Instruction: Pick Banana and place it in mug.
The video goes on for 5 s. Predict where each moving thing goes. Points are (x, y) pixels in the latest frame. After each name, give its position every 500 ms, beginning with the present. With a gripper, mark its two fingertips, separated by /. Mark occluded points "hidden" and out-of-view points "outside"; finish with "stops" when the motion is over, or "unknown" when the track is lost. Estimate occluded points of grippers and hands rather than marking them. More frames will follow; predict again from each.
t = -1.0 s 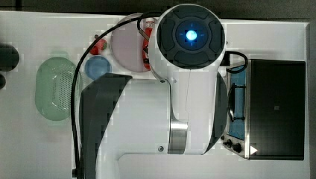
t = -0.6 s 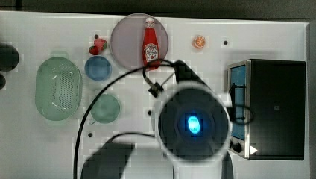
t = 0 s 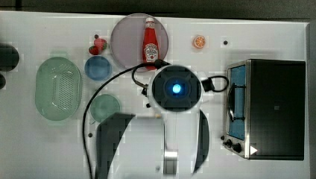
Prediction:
peeled toy banana: (164, 106) hidden hidden hidden hidden (173, 103) (164, 107) (120, 112) (91, 109) (86, 102) hidden
gripper: (181, 110)/(155, 96) (181, 105)/(158, 106) (178, 97)/(158, 101) (174, 99)/(156, 104) (168, 109)/(162, 111) (176, 101)/(168, 103) (182, 93)/(171, 95) (134, 105)/(123, 105) (89, 113)/(79, 112) (95, 111)/(85, 108) (112, 121)/(92, 114)

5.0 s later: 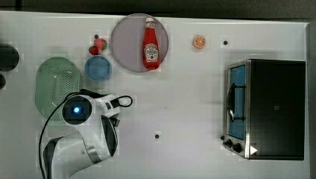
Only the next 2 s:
gripper: (112, 122)/(92, 115) (111, 108)/(88, 99) (144, 103)/(119, 85) (211, 117)/(187, 89) (206, 122)/(184, 95)

